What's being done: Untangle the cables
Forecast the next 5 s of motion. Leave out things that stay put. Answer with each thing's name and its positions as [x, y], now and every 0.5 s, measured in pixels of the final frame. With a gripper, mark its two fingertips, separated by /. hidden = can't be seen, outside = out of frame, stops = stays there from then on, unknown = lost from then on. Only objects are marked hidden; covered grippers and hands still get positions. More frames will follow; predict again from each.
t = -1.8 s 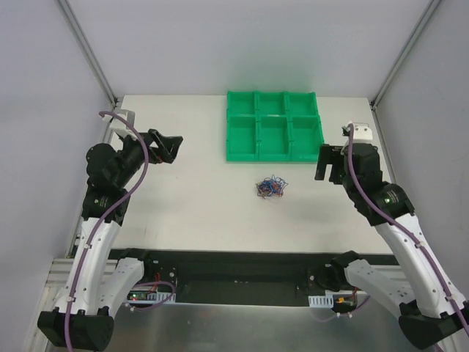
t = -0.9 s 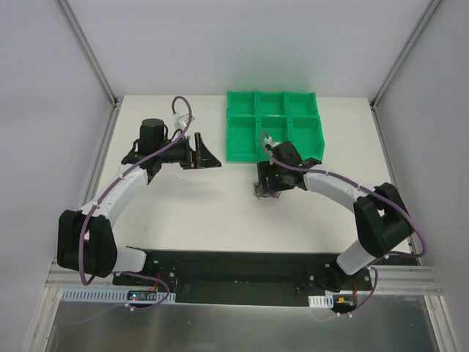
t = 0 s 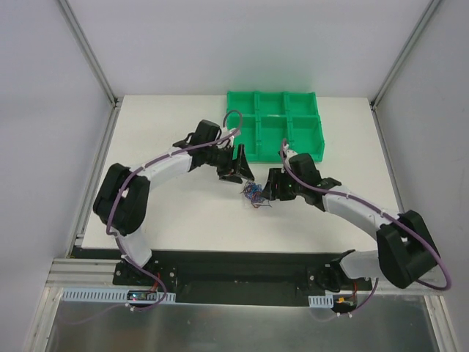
black cable: [256, 195] [257, 199] [264, 187] [268, 166] [270, 185] [271, 199] [275, 194] [295, 193] [297, 151] [291, 128] [338, 100]
red cable: [254, 197] [256, 201] [262, 192] [257, 168] [264, 180] [269, 188] [269, 186] [273, 185] [273, 186] [272, 186] hidden
blue cable: [253, 191] [254, 196] [257, 190] [254, 169] [260, 187] [264, 199] [264, 196] [273, 194] [274, 194] [274, 194] hidden
blue cable: [254, 193] [255, 197] [258, 191] [254, 170] [260, 188] [264, 201] [265, 198] [274, 195] [274, 195] [274, 195] hidden
white cable: [254, 197] [256, 202] [258, 196] [251, 169] [260, 184] [267, 194] [267, 193] [273, 189] [273, 190] [273, 191] hidden
yellow cable: [254, 195] [256, 199] [266, 187] [261, 162] [267, 176] [270, 187] [268, 187] [267, 184] [267, 186] [268, 188] hidden
dark purple cable: [252, 193] [254, 198] [259, 189] [255, 169] [262, 184] [266, 195] [266, 193] [272, 192] [272, 192] [273, 193] hidden
robot's left gripper: [243, 180]/[254, 177] [249, 195]/[261, 192] [256, 190]/[257, 190] [240, 166]/[245, 165] [240, 177]/[251, 178] [252, 189]/[263, 192] [255, 184]/[255, 184] [214, 144]/[215, 144] [206, 136]/[227, 153] [260, 153]/[274, 172] [269, 189]/[283, 196]
robot's right gripper: [261, 195]/[271, 195] [264, 199]/[264, 199] [279, 171]/[279, 171] [294, 156]/[294, 156] [282, 190]/[282, 190] [287, 188]/[287, 188] [298, 191]/[298, 191] [338, 184]/[338, 184] [337, 105]/[337, 105] [320, 70]/[320, 70] [408, 54]/[408, 54]

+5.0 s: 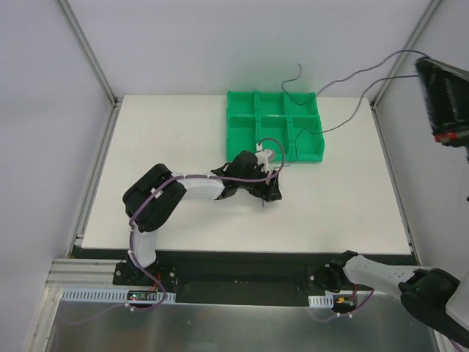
black cable: [342, 98] [327, 114] [319, 149] [311, 185] [304, 212] [305, 224] [306, 227] [306, 227] [306, 227] [299, 227] [295, 215]
robot's left gripper: [268, 190]/[281, 196] [202, 171]/[221, 169] [191, 156]/[214, 160] [212, 129]/[232, 137] [218, 147]/[235, 153] stops
robot's right gripper: [419, 54]/[419, 54] [429, 65]/[429, 65] [324, 111]/[324, 111] [343, 156]/[343, 156] [302, 201]/[304, 201] [286, 210]/[311, 211] [280, 213]/[304, 212] [304, 212]/[324, 229] [303, 215]/[321, 234] [308, 223]/[313, 228] [306, 210]/[306, 210]

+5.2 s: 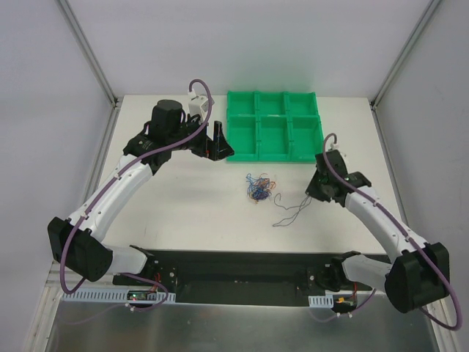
black cable: [295, 209] [313, 153] [308, 135] [304, 142] [303, 144] [304, 143] [304, 142] stops
red cable: [266, 187] [266, 187] [266, 187] [266, 187] [266, 187] [266, 187] [266, 187] [266, 187] [265, 188] [259, 193] [257, 191]
blue cable: [257, 186] [257, 186] [257, 186] [257, 186] [257, 186] [257, 186] [257, 186] [257, 187] [256, 190] [251, 197] [251, 196]
blue cable: [259, 189] [259, 189] [259, 189] [259, 189] [259, 189] [259, 189] [259, 189] [259, 190] [257, 192] [252, 198] [252, 197]
white cable: [264, 188] [264, 188] [264, 188] [264, 188] [264, 188] [264, 188] [264, 188] [263, 188] [262, 189] [256, 192] [254, 189]
dark purple cable: [260, 192] [260, 192] [260, 192] [260, 192] [260, 192] [260, 192] [260, 192] [260, 192] [258, 194] [252, 199] [253, 198]
robot's left gripper: [217, 144]/[234, 151] [217, 144]/[234, 151] [216, 145]/[234, 152] [216, 146]/[234, 152] [216, 146]/[234, 152] [216, 146]/[234, 153] [219, 147]/[236, 154] [225, 153]/[241, 158] [242, 180]/[257, 183] [244, 187]/[260, 190] [244, 191]/[261, 193]
robot's right gripper: [309, 193]/[309, 193] [329, 124]/[329, 124] [325, 104]/[325, 104] [310, 127]/[310, 127] [299, 138]/[299, 138] [297, 138]/[306, 141] [302, 136]/[322, 138] [280, 157]/[298, 157] [270, 183]/[271, 183] [260, 179]/[260, 179] [251, 180]/[251, 180]

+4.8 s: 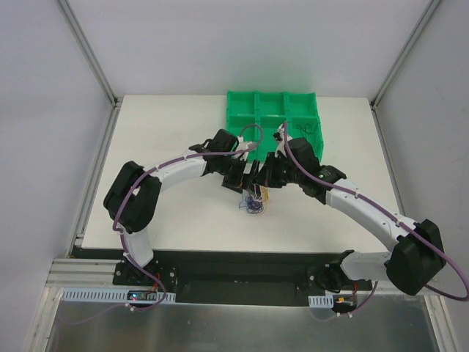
red cable: [258, 197] [254, 180] [250, 174] [247, 183] [251, 197] [247, 188] [202, 156] [186, 149] [195, 152] [206, 156] [204, 157]
blue cable: [251, 203] [250, 186] [246, 177] [238, 186] [241, 198] [241, 196] [215, 173] [201, 169] [203, 173] [203, 178] [198, 180]
blue cable: [253, 205] [250, 186] [246, 178] [240, 188] [243, 199] [243, 199] [225, 185] [215, 182] [213, 190] [206, 197] [199, 200]
white cable: [255, 197] [252, 177] [253, 165] [254, 176] [260, 187] [269, 189] [293, 190] [291, 195] [281, 201] [275, 205] [273, 206]
yellow cable: [262, 197] [258, 179] [253, 174] [253, 190] [260, 201] [258, 201] [254, 199] [251, 198] [246, 200] stops
dark purple cable: [254, 205] [251, 187] [247, 178] [241, 189] [245, 201] [245, 201] [243, 196] [239, 194] [234, 195] [230, 197] [230, 197]
robot's left gripper: [244, 191]/[261, 194] [242, 188]/[258, 187] [240, 172]/[256, 171] [230, 159]/[238, 161] [245, 180]/[256, 186] [251, 189]/[251, 189] [193, 138]/[194, 138] [171, 146]/[172, 147] [181, 132]/[182, 132] [207, 147]/[208, 148] [198, 146]/[199, 146]
robot's right gripper: [252, 181]/[252, 181] [248, 159]/[248, 159] [269, 147]/[269, 147] [261, 166]/[261, 166] [267, 165]/[267, 165] [277, 174]/[277, 174] [334, 178]/[334, 178] [324, 179]/[324, 179] [276, 200]/[292, 195] [211, 194]/[225, 178] [214, 177]/[217, 175]

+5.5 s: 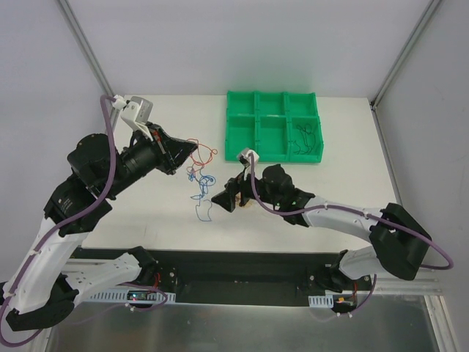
red cable: [201, 155] [198, 152] [193, 151] [176, 151] [181, 155] [224, 169] [234, 185] [248, 173] [265, 142] [274, 119] [272, 133]
blue cable: [201, 180] [199, 176] [201, 172] [231, 174] [256, 180] [273, 195] [281, 202] stops
blue cable: [203, 205] [200, 194] [202, 183] [231, 179] [258, 184] [285, 205] [299, 220] stops
yellow cable: [244, 202] [244, 202] [244, 202] [248, 204] [250, 205] stops
dark purple cable: [230, 197] hidden hidden hidden [248, 196] stops
robot's left gripper: [196, 143]/[197, 143] [193, 141]/[194, 141] [190, 139]/[191, 139] [122, 121]/[123, 121] [185, 150]/[186, 150] [223, 159]/[224, 159] [237, 177]/[237, 177] [224, 169]/[228, 172] [202, 164]/[219, 168] stops
robot's right gripper: [212, 199]/[224, 186] [196, 204]/[207, 190] [193, 196]/[193, 196] [246, 195]/[246, 195] [278, 164]/[278, 164] [272, 203]/[288, 199] [240, 190]/[248, 181] [244, 181]/[244, 181] [277, 122]/[277, 122] [279, 102]/[279, 102] [275, 123]/[282, 124]

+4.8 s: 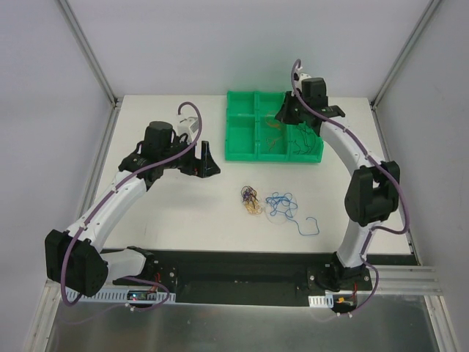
red cable: [273, 131] [271, 137] [270, 141] stops
blue cable: [281, 203] [281, 203] [280, 203] [277, 203] [275, 200] [266, 180] [255, 178] [223, 172] [198, 183] [200, 182] [207, 191]
blue cable: [301, 221] [301, 221] [301, 221] [301, 221] [295, 215] [269, 191] [269, 195] [261, 175] [299, 192] [285, 173] [265, 143]
robot's left gripper: [203, 164]/[220, 169] [209, 170]/[224, 174] [225, 187]/[237, 191] [227, 190]/[239, 195] [229, 191]/[242, 198] [248, 173]/[259, 179] [248, 170]/[251, 171] [208, 160]/[209, 160] [183, 160]/[184, 160] [186, 166]/[204, 169] [190, 148]/[211, 151]
robot's right gripper: [277, 118]/[277, 118] [275, 137]/[289, 137] [287, 209]/[296, 210] [283, 207]/[286, 207] [285, 207]/[285, 207] [274, 179]/[274, 179] [269, 176]/[269, 176] [286, 174]/[286, 174] [310, 173]/[310, 173] [298, 158]/[298, 158] [266, 119]/[266, 119]

